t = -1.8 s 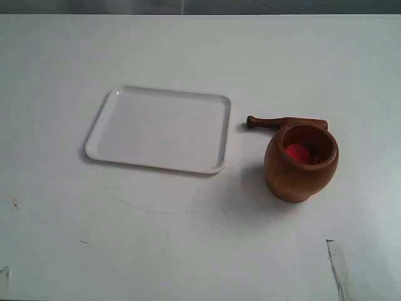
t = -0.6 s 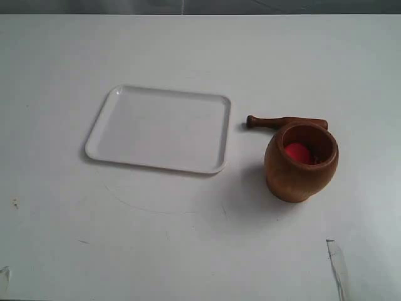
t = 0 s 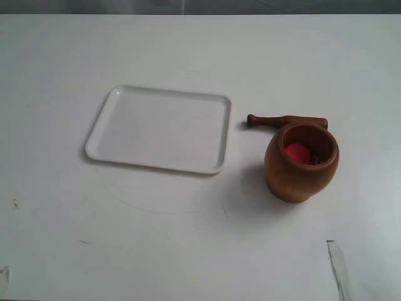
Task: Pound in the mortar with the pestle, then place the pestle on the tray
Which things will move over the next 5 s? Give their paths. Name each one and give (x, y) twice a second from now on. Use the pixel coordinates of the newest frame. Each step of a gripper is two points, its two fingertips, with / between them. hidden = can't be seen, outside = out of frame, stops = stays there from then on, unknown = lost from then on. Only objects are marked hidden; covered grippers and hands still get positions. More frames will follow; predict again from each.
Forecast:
brown wooden pestle: (288, 122) (288, 123) (288, 123) (288, 123) (288, 123) (288, 123) (288, 125) (287, 123) (285, 95) (283, 52) (292, 26)
robot's right gripper: outside outside outside (298, 8)/(298, 8) (265, 89)/(266, 85) (253, 116)/(259, 95) (261, 142)/(266, 121) (262, 138)/(266, 122) (269, 130)/(270, 121) (259, 95)/(262, 86) outside

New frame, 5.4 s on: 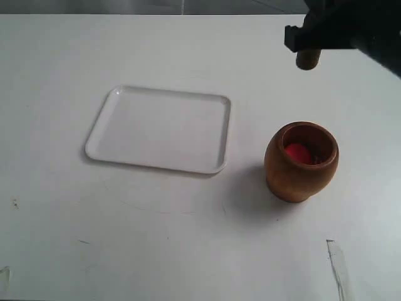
brown wooden pestle: (312, 26) (315, 61) (319, 93) (319, 115) (321, 109) (329, 84) (336, 98) (326, 107) (319, 122) (319, 130) (319, 130)
round wooden mortar: (301, 162) (301, 162) (301, 162) (301, 162) (301, 162) (301, 162) (301, 162) (300, 162) (295, 161) stops
round red lump: (298, 155) (298, 155) (298, 155) (298, 155) (298, 155) (298, 155) (298, 155) (297, 155) (292, 153) stops
robot's right gripper: outside (299, 40)/(314, 36) (314, 68)/(331, 61) (302, 114)/(316, 107) (315, 70)/(332, 63) (318, 87)/(335, 79) (323, 125)/(338, 118) (320, 79)/(336, 72) (307, 123)/(322, 117) (322, 86)/(338, 79) (329, 117)/(345, 109)

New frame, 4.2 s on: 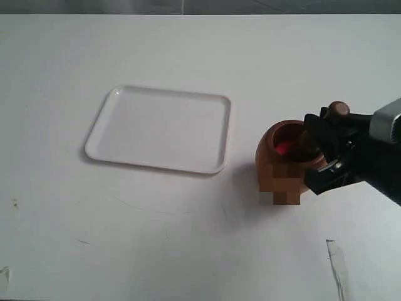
brown wooden pestle: (320, 130) (319, 130) (319, 130) (310, 123) (296, 53) (186, 72) (184, 95) (182, 118) (181, 137) stops
robot's right gripper: (308, 120)/(322, 113) (330, 97)/(347, 89) (330, 110)/(346, 102) (295, 113)/(309, 106) outside (159, 71)/(169, 62) (158, 113)/(167, 106) (161, 126)/(171, 117) (153, 49)/(159, 44) outside (326, 120)/(326, 120)

